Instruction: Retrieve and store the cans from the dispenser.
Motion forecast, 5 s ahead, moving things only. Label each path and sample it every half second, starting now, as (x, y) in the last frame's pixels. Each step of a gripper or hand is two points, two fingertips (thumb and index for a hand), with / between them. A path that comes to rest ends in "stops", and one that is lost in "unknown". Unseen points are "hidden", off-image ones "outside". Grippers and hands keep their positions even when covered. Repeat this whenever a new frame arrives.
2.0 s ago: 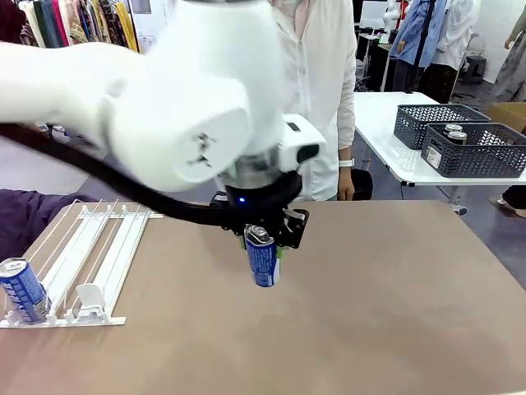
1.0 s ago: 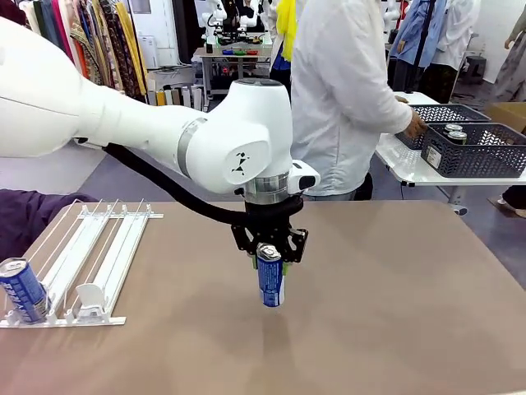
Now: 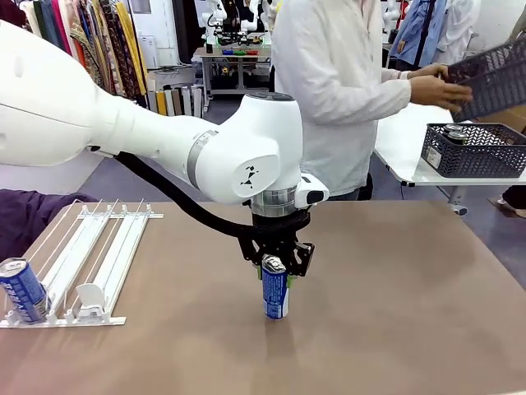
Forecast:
blue drink can: (275, 287) (279, 293) (279, 293) (279, 293) (279, 293) (279, 293) (279, 293) (279, 293) (289, 272) (346, 226) (411, 209)
dark gray plastic basket: (491, 81) (444, 194) (433, 223) (424, 247) stops
hand on the left: (470, 89)/(470, 100) (375, 156)/(373, 181) (343, 167)/(343, 186) (317, 175)/(320, 189) outside outside outside (281, 219)/(261, 239) (309, 242)/(281, 272) (359, 203)/(358, 228) (413, 185)/(431, 204)
hand on the right: (447, 72)/(450, 79) (426, 150)/(440, 145) (398, 166)/(410, 168) (367, 184)/(376, 191) (329, 201)/(336, 210) (326, 203)/(332, 213) (329, 201)/(335, 212) (335, 199)/(340, 207) (343, 198)/(348, 204) (349, 199)/(354, 207) outside
robot's left gripper: (289, 285)/(265, 276) (299, 281)/(261, 269) (298, 262)/(255, 253) (200, 180)/(154, 201) outside outside outside outside (2, 231)/outside (5, 245)/outside (30, 244)/outside

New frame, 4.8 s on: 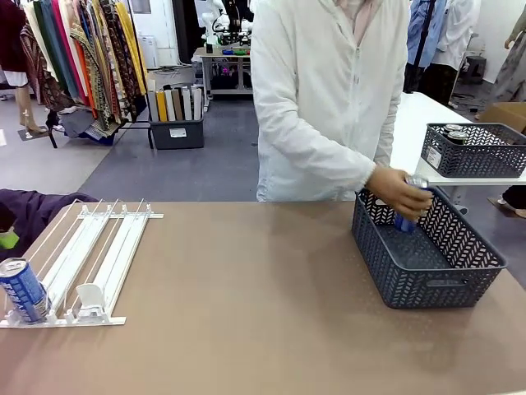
blue drink can: (410, 205) (411, 215) stops
blue drink can: (25, 290) (25, 290) (25, 290) (24, 291) (24, 291) (23, 291) (15, 268) (5, 244) (0, 239) (76, 227) (221, 221)
hand on the left: (413, 179)/(432, 197) (413, 195)/(430, 215) (372, 186)/(381, 205) (317, 170)/(315, 180) outside outside outside outside outside outside outside
hand on the right: outside outside outside (336, 202)/(342, 212) (330, 204)/(336, 214) (323, 206)/(329, 216) (324, 203)/(330, 214) (329, 202)/(335, 213) outside outside outside
robot's left gripper: (11, 244)/outside (40, 255)/outside (35, 276)/outside (35, 288)/outside (35, 291)/outside (32, 291)/(6, 290) (31, 279)/(3, 277) outside outside (43, 242)/(13, 237) (246, 219)/(223, 210)

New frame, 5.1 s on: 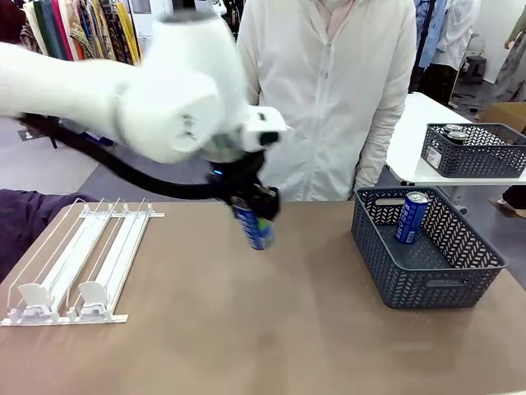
blue drink can: (252, 223) (271, 247) (274, 249) (273, 248) (273, 248) (273, 248) (295, 225) (345, 184) (371, 212) (376, 220) (376, 220)
hand on the left: outside outside outside outside outside outside (213, 207)/(207, 217) (230, 208)/(224, 218) (252, 207)/(246, 217) (253, 206)/(247, 217) (243, 208)/(238, 219)
hand on the right: outside (333, 202)/(339, 211) (325, 202)/(333, 211) (319, 202)/(326, 211) (296, 190)/(298, 201) (268, 208)/(276, 234) (277, 206)/(294, 228) (334, 165)/(345, 173) (361, 196)/(376, 202) (348, 185)/(359, 191) (328, 187)/(332, 195)
robot's left gripper: (266, 228)/(245, 218) (282, 259)/(265, 245) (282, 255)/(265, 243) (285, 255)/(263, 239) (288, 235)/(258, 220) (216, 180)/(180, 181) (44, 162)/(36, 197) outside/(8, 210) (1, 166)/(7, 205) stops

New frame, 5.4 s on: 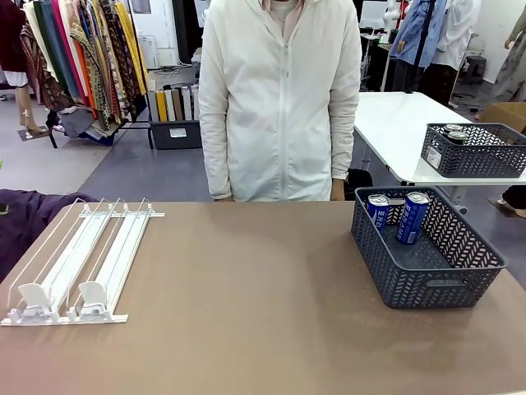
blue drink can: (412, 217) (412, 217) (412, 217) (399, 199) (400, 153) (431, 90) (414, 111) (418, 120) stops
blue drink can: (376, 220) (376, 220) (376, 220) (365, 202) (375, 158) (432, 95) hidden (428, 130) stops
dark gray plastic basket: (424, 247) (424, 247) (424, 247) (410, 225) (419, 172) (468, 92) (431, 112) (440, 123) (444, 127) stops
hand on the left: (233, 208)/(228, 219) (247, 203)/(244, 215) (335, 181)/(339, 201) (344, 174)/(345, 199) (373, 141)/(376, 165) (446, 94)/(449, 106) (422, 113)/(421, 125) (416, 119)/(415, 135) (367, 166)/(364, 180) (293, 199)/(288, 211) (223, 207)/(217, 218)
hand on the right: (332, 199)/(338, 208) (337, 197)/(344, 204) (412, 180)/(431, 183) (406, 171)/(420, 173) (405, 131)/(415, 135) (419, 72)/(427, 74) outside (402, 105)/(399, 111) (378, 148)/(378, 156) (347, 186)/(350, 195) (321, 201)/(329, 210)

